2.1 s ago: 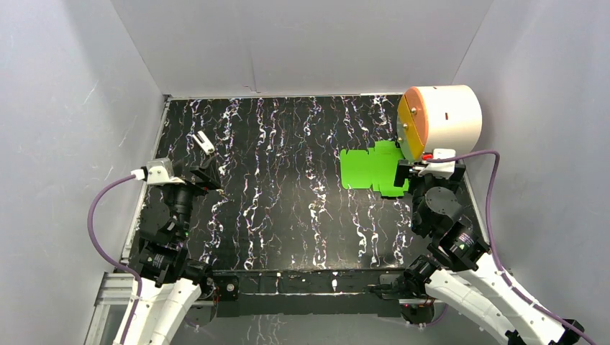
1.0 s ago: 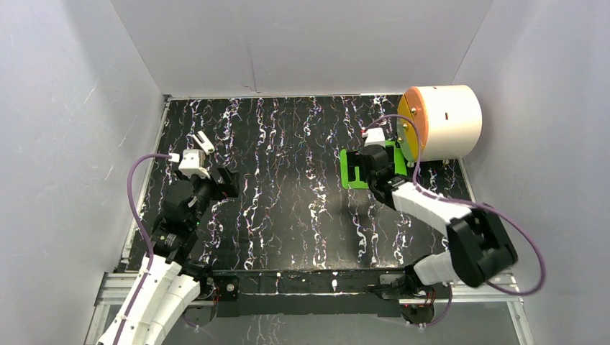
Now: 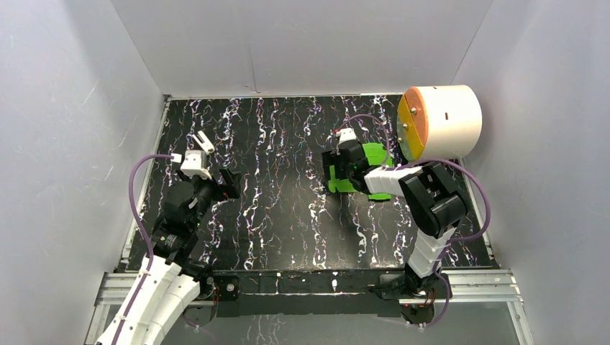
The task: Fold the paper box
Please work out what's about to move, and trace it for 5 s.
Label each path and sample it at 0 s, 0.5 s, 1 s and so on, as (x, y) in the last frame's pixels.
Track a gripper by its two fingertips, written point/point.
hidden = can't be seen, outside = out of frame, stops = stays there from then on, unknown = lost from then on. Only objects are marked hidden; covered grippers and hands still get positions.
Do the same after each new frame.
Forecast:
green flat paper box blank: (362, 172) (326, 191) (318, 195) (318, 195) (318, 195) (312, 200) (304, 205) stops
robot's left gripper: (212, 171)/(240, 171) (213, 172)/(241, 172) (240, 176)/(264, 177) (274, 171)/(295, 172) (285, 180)/(304, 182) (286, 186)/(304, 188) (274, 208)/(293, 207) (268, 218)/(287, 215) (254, 188)/(272, 183) (266, 182)/(277, 179) (271, 187)/(276, 186)
robot's right gripper: (325, 171)/(347, 166) (289, 207)/(308, 193) (308, 193)/(332, 185) (341, 207)/(366, 210) (343, 209)/(366, 214) (338, 203)/(360, 206) (320, 190)/(342, 188) (310, 191)/(330, 184) (311, 183)/(332, 177) stops

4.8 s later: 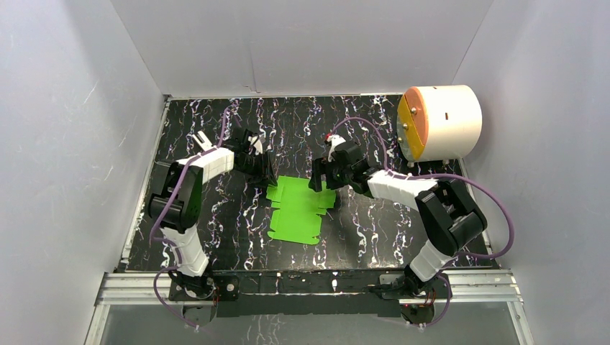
robot's left gripper: (268, 187)/(276, 185) (274, 188)/(275, 188) (272, 184)/(273, 184) (273, 182)/(274, 181) (273, 182)/(274, 182) (263, 173)/(270, 172) (271, 170)/(279, 168) (276, 174)/(281, 172) (278, 175)/(281, 174) (279, 175)/(281, 175) (284, 176)/(287, 176)
robot's right gripper: (310, 184)/(329, 180) (314, 180)/(332, 177) (323, 183)/(339, 182) (324, 192)/(336, 192) (324, 192)/(327, 192) stops

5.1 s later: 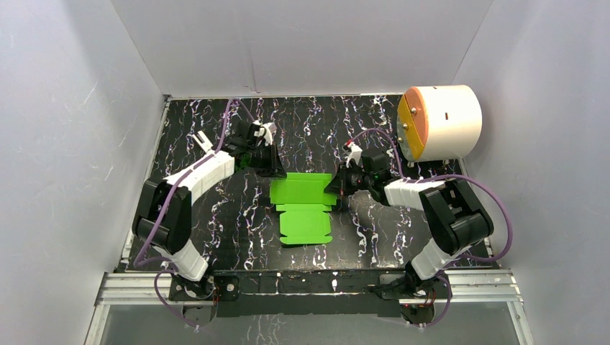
robot's right gripper: (325, 189)/(325, 189) (324, 188)/(324, 188) (322, 184)/(331, 183) (323, 173)/(335, 172) (319, 175)/(325, 175) (319, 176)/(323, 176) (319, 177)/(319, 177) (317, 173)/(317, 173) (315, 169)/(315, 169) (315, 165)/(315, 165) (316, 162)/(316, 162)

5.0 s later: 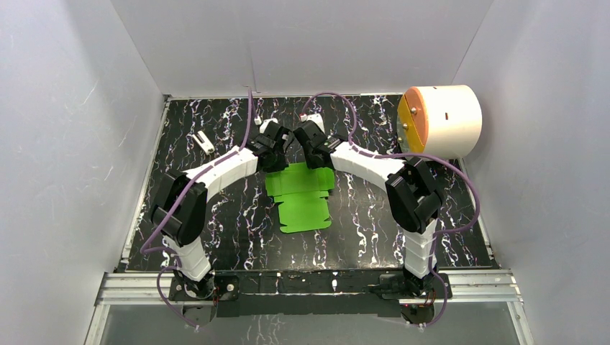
green flat paper box blank: (302, 195) (301, 199) (299, 202) (298, 204) (297, 205) (295, 205) stops
robot's left gripper: (278, 167)/(280, 167) (278, 160)/(279, 160) (272, 166)/(280, 165) (249, 185)/(263, 180) (253, 202)/(266, 196) (258, 206)/(269, 199) (256, 207)/(267, 199) (259, 207)/(269, 198) (264, 208)/(271, 201) (267, 202)/(269, 201) (269, 204)/(271, 203)
robot's right gripper: (316, 162)/(316, 162) (317, 158)/(317, 158) (319, 168)/(320, 168) (317, 170)/(324, 169) (328, 180)/(341, 182) (322, 187)/(331, 189) (322, 187)/(323, 187) (322, 184)/(322, 184) (321, 180)/(321, 180) (321, 180)/(321, 180) (321, 185)/(321, 185)

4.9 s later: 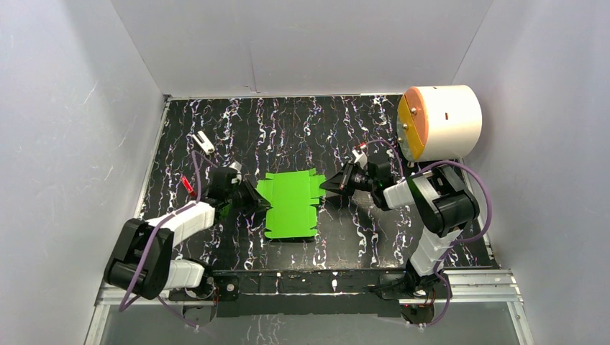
green flat paper box blank: (292, 203) (292, 205) (292, 207) (293, 202) (293, 202) (293, 203) (296, 200) (300, 197) (302, 197) (303, 199) (304, 202)
robot's left gripper: (268, 204)/(270, 203) (270, 205)/(272, 205) (270, 206)/(272, 206) (269, 200)/(271, 200) (256, 195)/(264, 193) (253, 195)/(261, 189) (264, 194)/(266, 192) (266, 184)/(267, 183) (268, 183)/(269, 183) (267, 194)/(271, 189) (268, 201)/(273, 194)
robot's right gripper: (321, 185)/(321, 185) (319, 187)/(319, 187) (319, 188)/(321, 188) (322, 191)/(331, 193) (322, 192)/(331, 193) (320, 193)/(330, 194) (320, 193)/(329, 194) (322, 193)/(332, 195) (322, 195)/(333, 198) (320, 194)/(330, 198) (318, 195)/(326, 199)

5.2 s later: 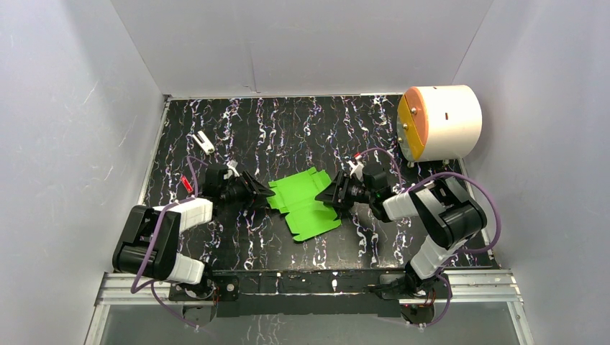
robot's left gripper: (269, 200)/(274, 193) (265, 206)/(272, 198) (265, 211)/(274, 202) (279, 216)/(285, 209) (283, 211)/(285, 210) (286, 198)/(286, 197) (286, 197)/(287, 196) (286, 204)/(291, 198) (287, 205)/(291, 199) (287, 203)/(290, 199) (290, 200)/(294, 195)
robot's right gripper: (316, 196)/(324, 200) (315, 197)/(323, 201) (321, 191)/(332, 193) (322, 193)/(334, 195) (323, 193)/(334, 194) (327, 189)/(339, 192) (324, 193)/(334, 198) (322, 194)/(330, 200) stops

